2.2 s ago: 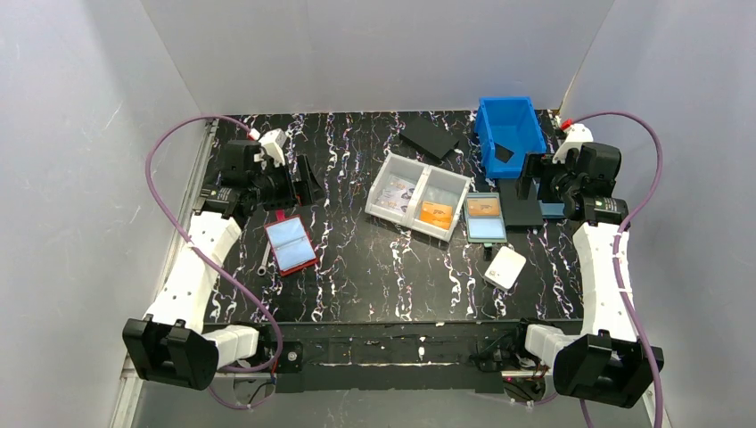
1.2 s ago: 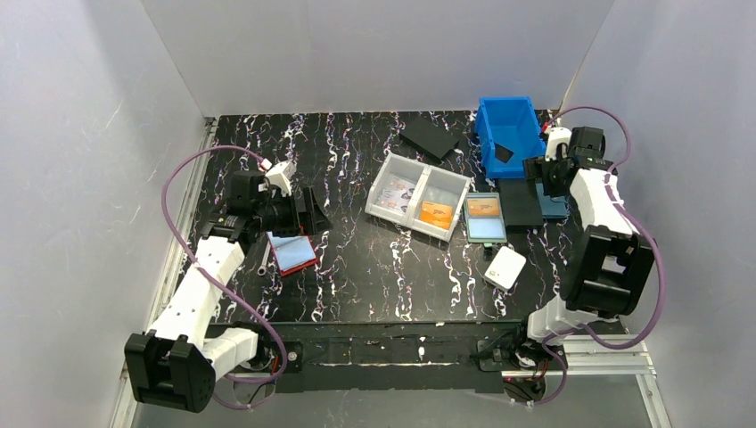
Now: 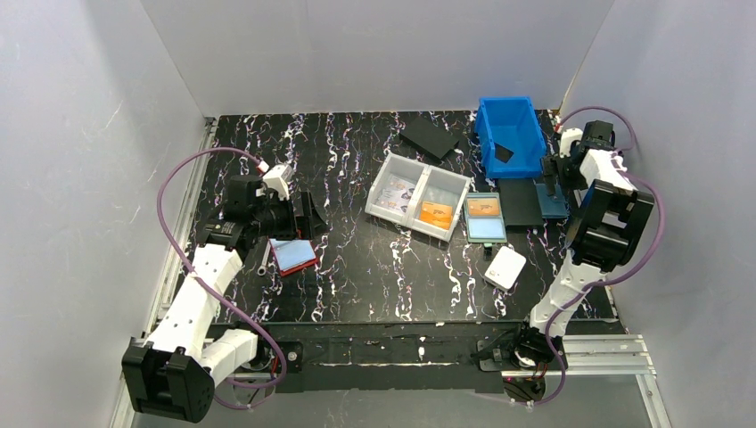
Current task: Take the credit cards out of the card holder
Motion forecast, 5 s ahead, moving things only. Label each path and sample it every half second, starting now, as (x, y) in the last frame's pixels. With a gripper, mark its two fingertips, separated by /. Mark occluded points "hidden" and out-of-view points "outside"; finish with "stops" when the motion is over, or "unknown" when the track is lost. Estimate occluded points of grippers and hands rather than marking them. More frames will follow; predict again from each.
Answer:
teal snap card holder: (552, 201) (552, 201) (552, 201) (551, 201) (549, 202) (549, 205) (550, 207) (552, 207) (549, 207) (507, 217) (440, 259)
robot's left gripper: (300, 229)/(328, 229) (302, 235)/(329, 233) (302, 238)/(329, 236) (303, 239)/(330, 236) (303, 239)/(330, 236) (303, 239)/(330, 236) (303, 239)/(330, 236) (305, 239)/(331, 236) (311, 239)/(335, 236) (318, 243)/(339, 236) (327, 270)/(348, 260)
robot's right gripper: (549, 193)/(580, 187) (540, 191)/(569, 185) (538, 191)/(568, 186) (534, 194)/(563, 190) (531, 198)/(560, 194) (531, 202)/(560, 199) (534, 202)/(560, 198) (542, 202)/(568, 198) (541, 197)/(566, 190) (434, 244)/(445, 221) (389, 294)/(398, 263)

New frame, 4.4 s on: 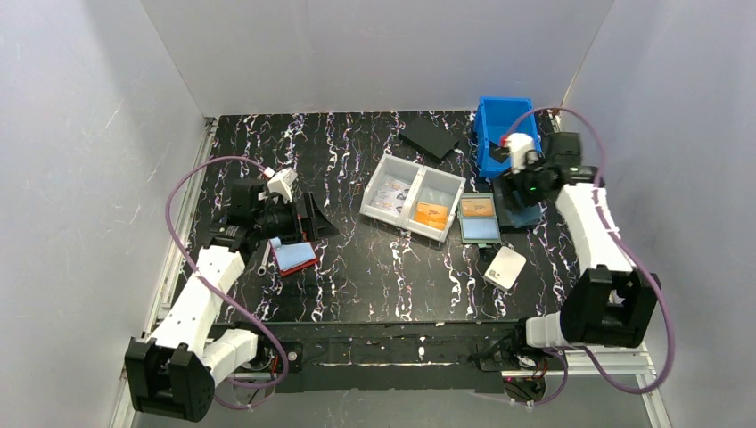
teal snap card holder: (520, 209) (453, 251) (395, 287) (396, 286) (397, 286) (393, 287) (390, 289) (391, 290) (393, 288) (393, 284) (388, 279)
robot's left gripper: (314, 235)/(337, 231) (324, 259)/(344, 250) (335, 277)/(355, 265) (359, 309)/(380, 296) (377, 296)/(382, 288) (358, 269)/(361, 267) (351, 284)/(368, 275) (363, 300)/(378, 285) (373, 296)/(381, 286) (379, 291)/(380, 290) (377, 288)/(378, 287)
robot's right gripper: (503, 204)/(524, 190) (403, 287)/(407, 259) (386, 292)/(394, 262) (414, 281)/(417, 250) (418, 279)/(421, 249) (419, 283)/(420, 252) (414, 310)/(402, 278) (395, 300)/(389, 277) (394, 294)/(390, 277) (391, 278)/(391, 276) (398, 269)/(398, 269)

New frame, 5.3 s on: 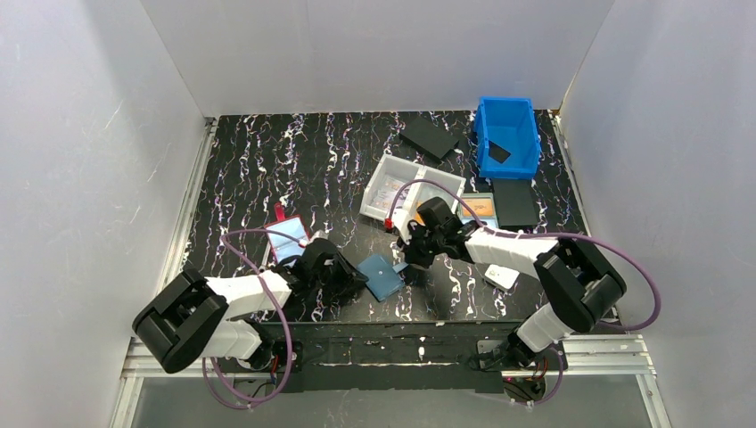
robot's left gripper: (363, 281)/(364, 280) (346, 273)/(361, 268) (360, 283)/(381, 282) (353, 275)/(385, 275) (360, 279)/(394, 277) (375, 283)/(404, 282) (379, 284)/(398, 284) (381, 279)/(381, 279) (368, 278)/(393, 281) (363, 279)/(389, 285) (359, 278)/(382, 283)
robot's right gripper: (407, 259)/(407, 258) (413, 264)/(420, 250) (420, 265)/(422, 247) (428, 259)/(431, 242) (432, 255)/(436, 238) (435, 252)/(440, 235) (436, 251)/(441, 235) (435, 252)/(440, 235) (432, 255)/(436, 240) stops

